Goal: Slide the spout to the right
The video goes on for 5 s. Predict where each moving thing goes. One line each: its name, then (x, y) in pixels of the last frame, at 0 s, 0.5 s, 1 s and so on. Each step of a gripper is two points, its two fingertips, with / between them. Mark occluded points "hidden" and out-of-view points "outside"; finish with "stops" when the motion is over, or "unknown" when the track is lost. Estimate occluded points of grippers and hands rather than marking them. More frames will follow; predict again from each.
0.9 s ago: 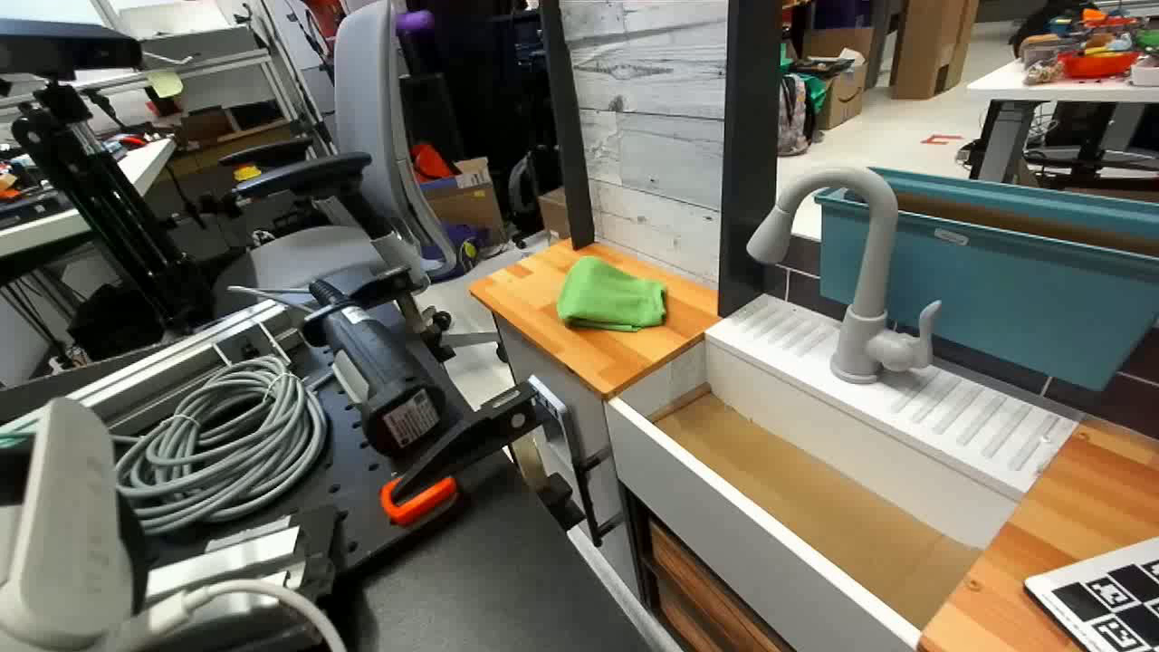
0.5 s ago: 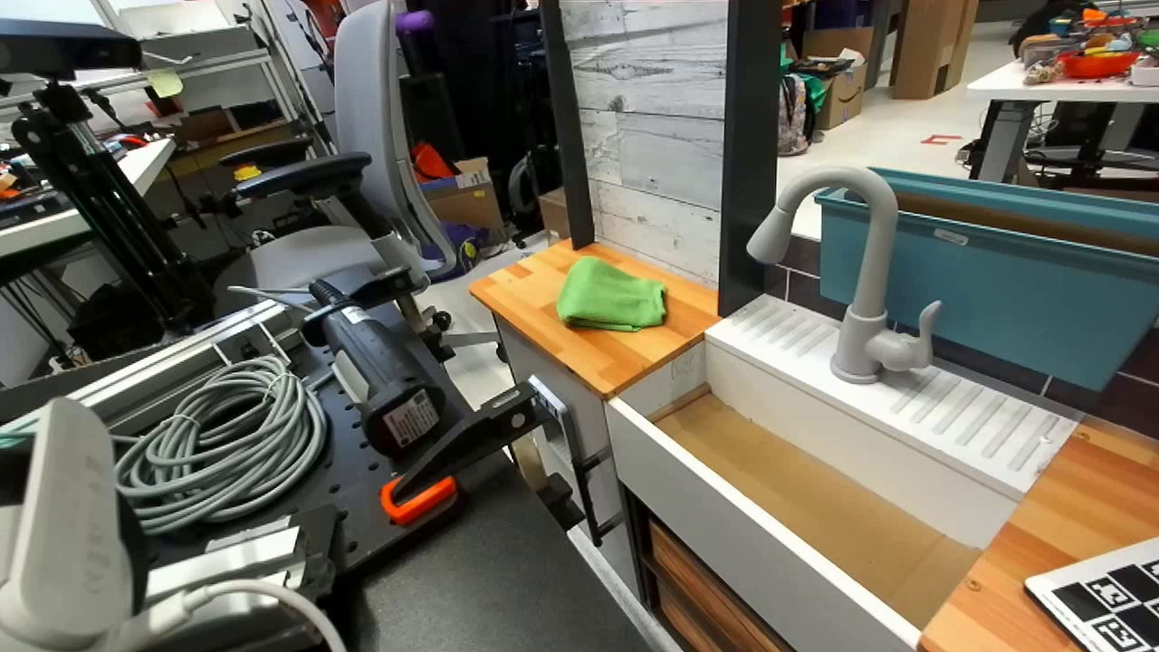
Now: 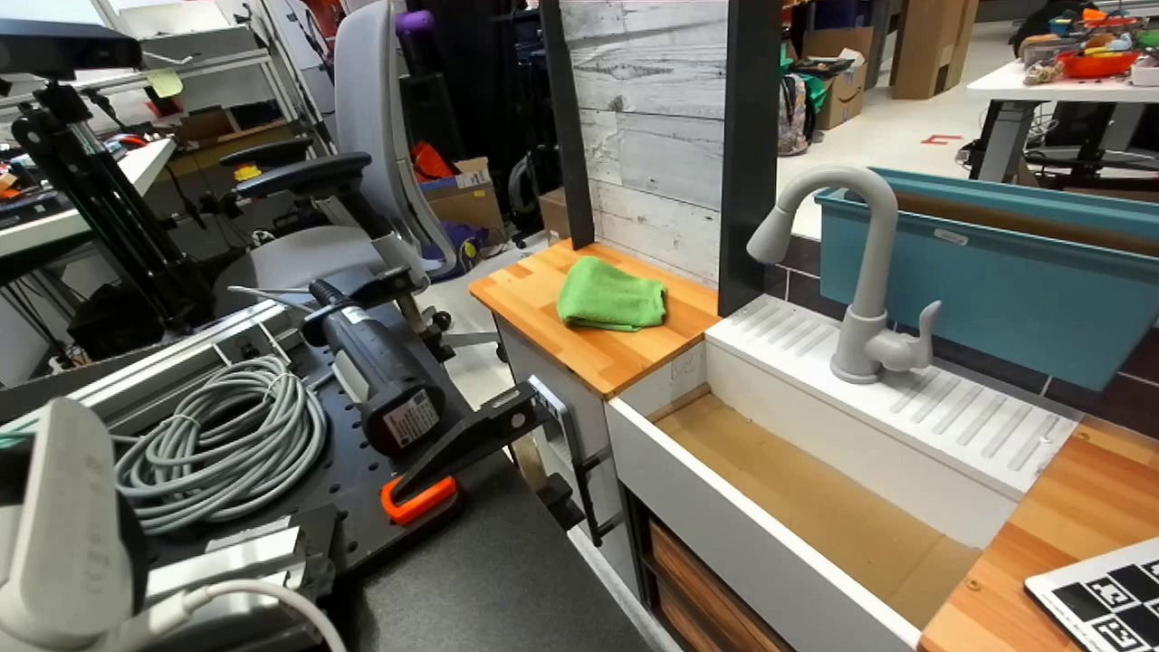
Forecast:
gripper: outside outside outside outside outside (743, 31)/(709, 23) (761, 98)/(734, 71) (798, 140)/(776, 99) (814, 186)/(794, 141) (817, 210)/(802, 175) (811, 209)/(805, 195)

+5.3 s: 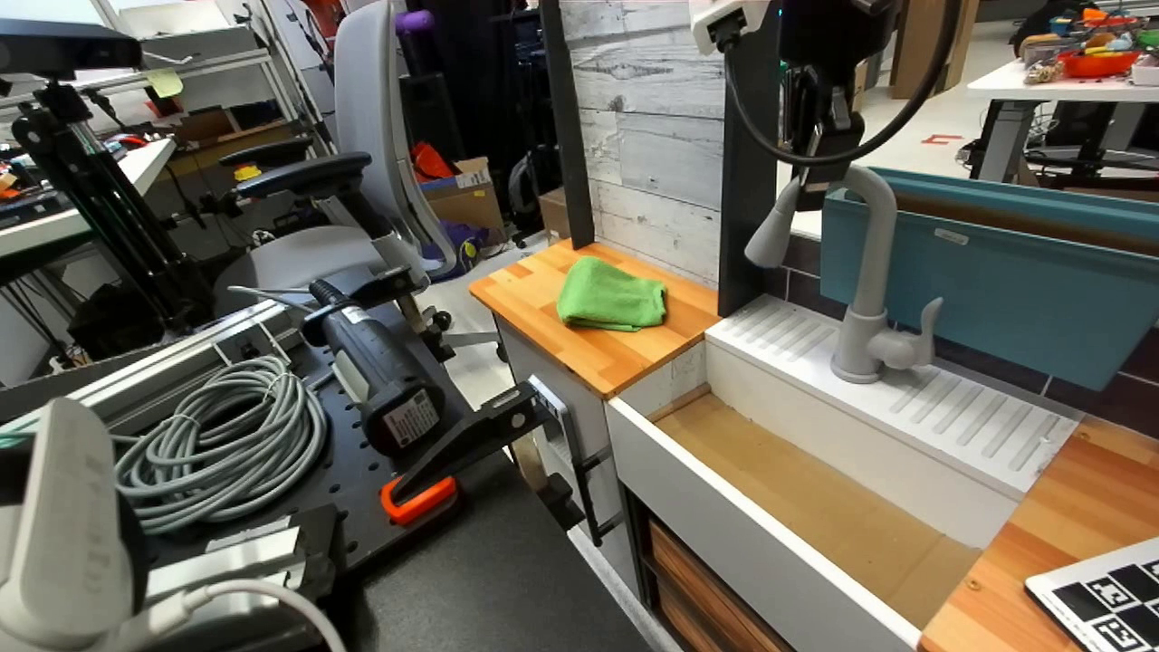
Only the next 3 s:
gripper: (807, 212)/(801, 198) (825, 230)/(809, 220) (844, 231)/(819, 225) (861, 233)/(826, 229) (927, 229)/(823, 223) (898, 211)/(804, 185) (825, 140)/(756, 105)

